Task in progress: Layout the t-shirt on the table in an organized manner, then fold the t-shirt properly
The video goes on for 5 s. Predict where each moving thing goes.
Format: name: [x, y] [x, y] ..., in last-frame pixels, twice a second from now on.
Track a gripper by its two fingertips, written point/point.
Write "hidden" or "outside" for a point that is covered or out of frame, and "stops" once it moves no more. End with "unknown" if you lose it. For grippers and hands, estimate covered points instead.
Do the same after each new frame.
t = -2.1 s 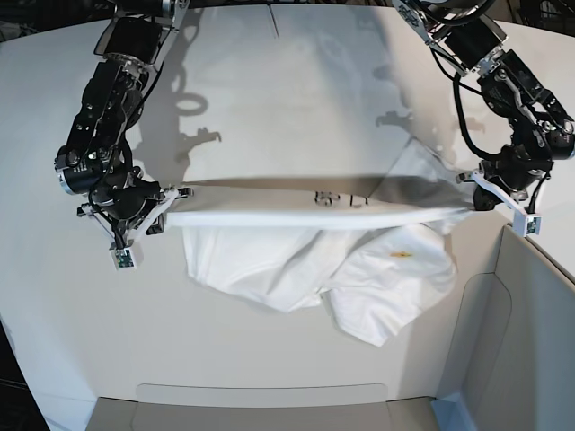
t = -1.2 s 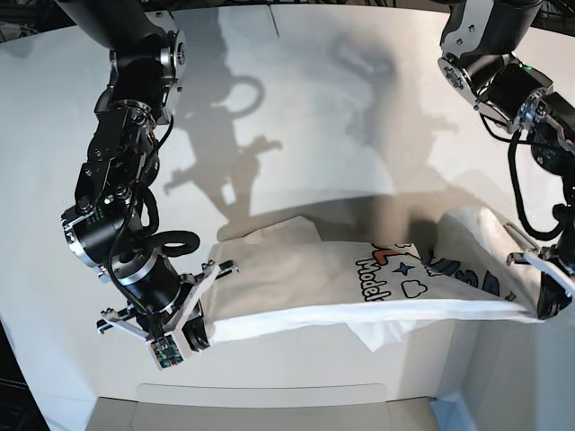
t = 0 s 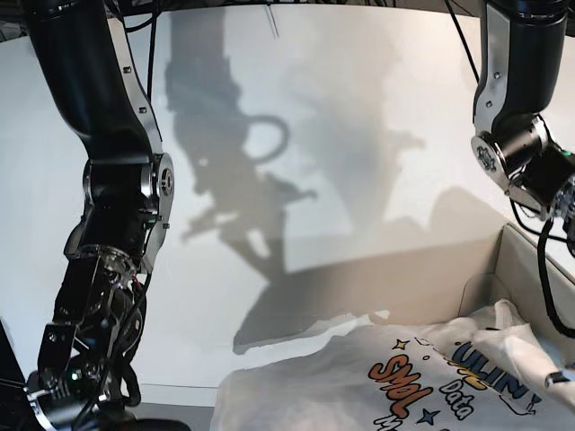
white printed t-shirt: [386, 391] [371, 319] [346, 249] [329, 236] [313, 224] [314, 222] stops
robot's left gripper: outside [517, 264]/[516, 264] [476, 158]/[476, 158] [420, 138]/[419, 137] [426, 118]/[425, 117] [467, 118]/[461, 116] [543, 134]/[533, 135] [498, 159]/[483, 160] [538, 146]/[523, 152] [519, 164]/[505, 171] [516, 180]/[500, 185]
robot's right gripper: outside [205, 304]/[203, 305] [198, 176]/[197, 176] [148, 163]/[147, 163] [155, 117]/[154, 117] [196, 96]/[189, 98] [171, 117]/[161, 119] [169, 122]/[159, 124] stops

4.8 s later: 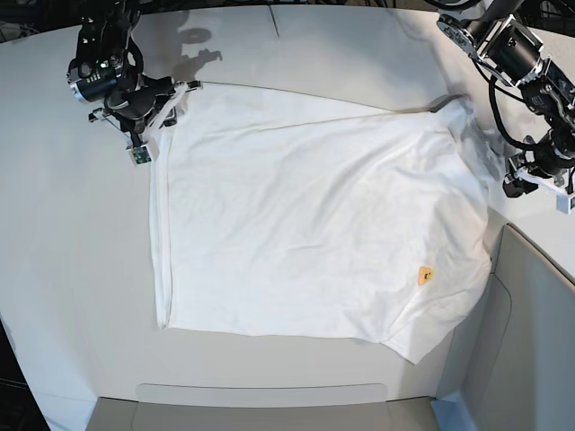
white printed t-shirt: [317, 219] [317, 219] [317, 219] [317, 219] [326, 215] [334, 211] [335, 209] [335, 209] [337, 210] [338, 210] [322, 204]
robot's left gripper: [523, 184]/[508, 189] [513, 175]/[499, 180] [504, 169]/[491, 174] [485, 169]/[471, 173] [486, 162]/[484, 163] [525, 132]/[524, 132] [534, 127]/[533, 127] [511, 131]/[510, 131] [511, 131]/[509, 131] [508, 130]/[507, 130] [506, 111]/[504, 111]
robot's right gripper: [169, 121]/[159, 123] [169, 121]/[159, 123] [169, 121]/[159, 123] [169, 122]/[159, 124] [169, 124]/[159, 126] [169, 153]/[159, 157] [133, 131]/[123, 134] [149, 112]/[136, 115] [192, 122]/[180, 126] [209, 123]/[208, 123] [126, 139]/[125, 139]

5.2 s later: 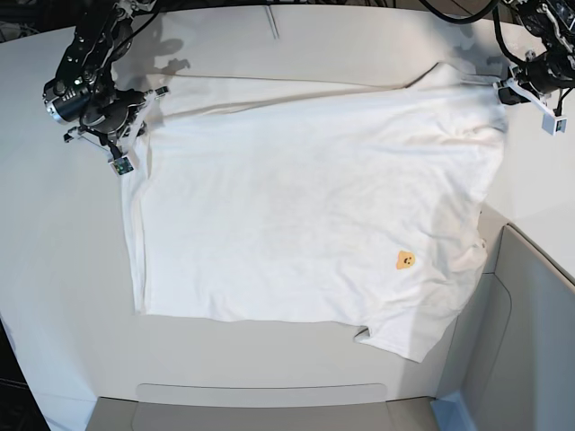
white printed t-shirt: [314, 201] [316, 193] [317, 182] [324, 181] [359, 218] [395, 256] [404, 258] [396, 236] [388, 214] [352, 217] [318, 221]
robot's left gripper: [504, 99]/[503, 99] [501, 70]/[499, 70] [509, 42]/[507, 42] [514, 88]/[512, 88] [544, 201]/[543, 201] outside outside outside outside/[573, 359] [429, 335]/[427, 335] [446, 333]/[434, 341]
robot's right gripper: [134, 129]/[133, 130] [149, 120]/[148, 120] [136, 105]/[134, 106] [137, 124]/[136, 125] [158, 240]/[156, 242] [244, 323]/[242, 324] [321, 393]/[318, 395] [170, 397]/[167, 397] [161, 346]/[159, 346] [152, 267]/[151, 267] [134, 328]/[133, 327]

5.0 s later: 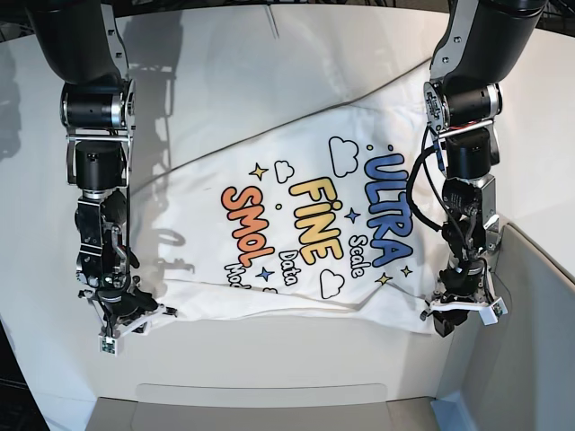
white printed t-shirt: [318, 221] [318, 220] [318, 220] [318, 220] [318, 220] [319, 216] [319, 211] [320, 207] [318, 203] stops
robot's left gripper: [444, 336]/[433, 344] [462, 324]/[448, 333] [471, 291]/[455, 297] [470, 256]/[453, 260] [492, 192]/[477, 197] [490, 173]/[475, 178] [490, 132]/[475, 136] [483, 130]/[468, 135] [479, 140]/[464, 144] stops
robot's right gripper: [135, 330]/[133, 329] [148, 325]/[119, 317] [173, 283]/[142, 281] [141, 243]/[111, 237] [117, 216]/[88, 209] [132, 222]/[105, 220] [139, 204]/[137, 204] [120, 161]/[118, 162] [130, 229]/[127, 230] [184, 225]/[170, 241] [152, 222]/[135, 232]

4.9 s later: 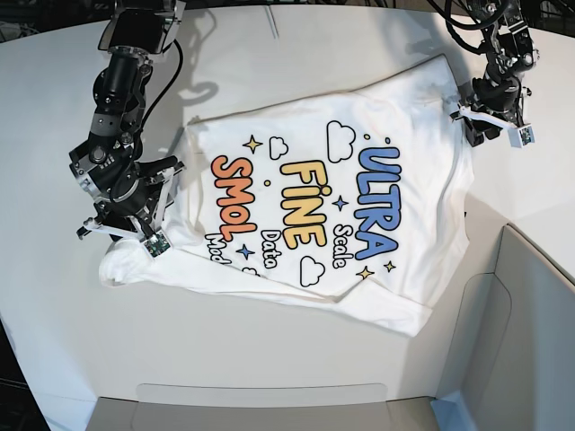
robot's right gripper: [152, 221]/[135, 231] [147, 252]/[130, 259] [167, 232]/[151, 239] [160, 234]/[159, 234] [134, 240]/[134, 240] [158, 241]/[158, 242] [153, 252]/[129, 264] [175, 221]/[154, 229] [182, 226]/[167, 233] [181, 245]/[179, 246] [149, 231]/[147, 232]

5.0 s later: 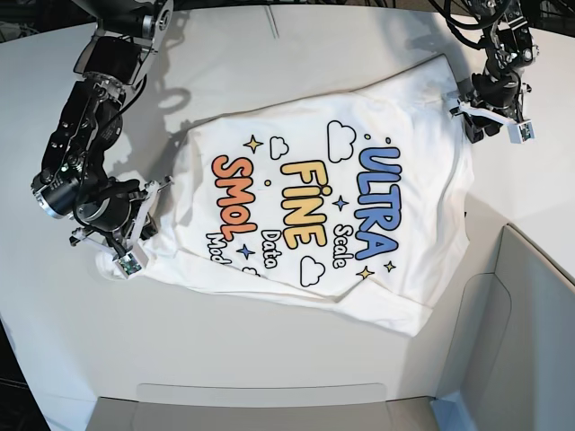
robot's right gripper: [149, 231]/[147, 232] [145, 204]/[131, 210] [167, 211]/[155, 217] [131, 167]/[119, 172] [164, 174]/[153, 179] [153, 177]/[142, 183] [163, 179]/[153, 185] [165, 192]/[165, 192] [141, 212]/[141, 212] [145, 262]/[126, 270] [161, 233]/[145, 237]

